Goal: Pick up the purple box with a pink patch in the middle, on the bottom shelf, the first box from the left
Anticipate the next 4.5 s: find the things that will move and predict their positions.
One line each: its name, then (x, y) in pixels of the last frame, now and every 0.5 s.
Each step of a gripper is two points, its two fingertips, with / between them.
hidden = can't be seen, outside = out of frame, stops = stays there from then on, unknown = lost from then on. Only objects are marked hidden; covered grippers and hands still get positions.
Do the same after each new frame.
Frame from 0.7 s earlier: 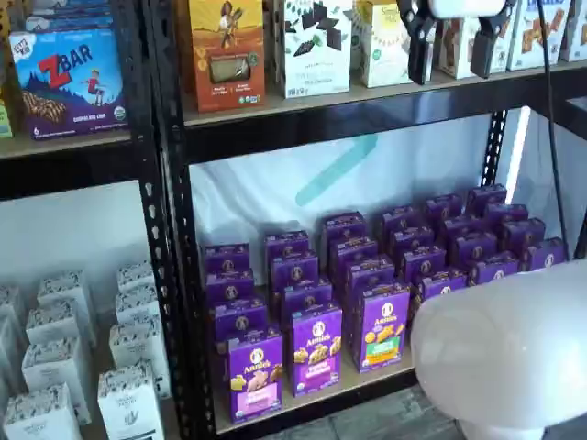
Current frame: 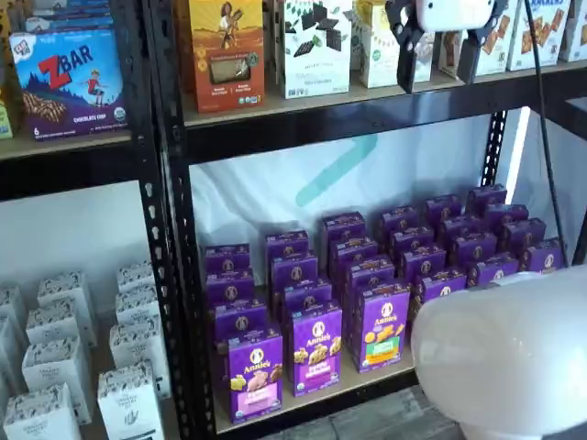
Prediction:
white gripper with black fingers: (407, 93)/(469, 84) (385, 132)/(443, 124) (363, 171)/(418, 164) (346, 214)/(398, 205) (332, 253)/(382, 245) (323, 278)/(370, 269) (315, 298)/(359, 288) (309, 309)/(351, 300) (302, 319)/(343, 309) (294, 327)/(336, 318)

